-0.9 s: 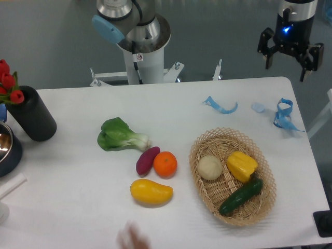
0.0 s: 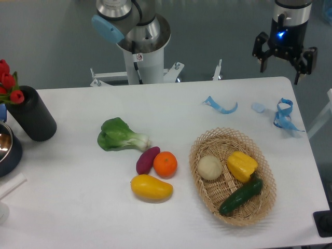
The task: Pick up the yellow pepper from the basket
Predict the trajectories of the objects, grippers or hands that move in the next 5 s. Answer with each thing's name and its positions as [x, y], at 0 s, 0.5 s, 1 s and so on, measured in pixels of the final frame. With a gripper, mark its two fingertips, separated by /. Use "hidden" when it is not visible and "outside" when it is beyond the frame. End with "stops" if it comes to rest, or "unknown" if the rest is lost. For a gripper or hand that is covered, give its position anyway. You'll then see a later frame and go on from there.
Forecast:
yellow bell pepper: [242, 167] [242, 167] [242, 167] [242, 167] [242, 167] [242, 167] [242, 167] [242, 167] [242, 167] [242, 167] [249, 165]
gripper: [295, 81]/[263, 70] [288, 91]/[254, 85] [273, 109]/[240, 106] [268, 146]/[238, 151] [266, 159]/[240, 165] [265, 162]/[239, 170] [262, 161]/[238, 169] [261, 162]/[237, 170] [258, 164]/[237, 171] [255, 166]/[240, 171] [258, 167]/[247, 170]

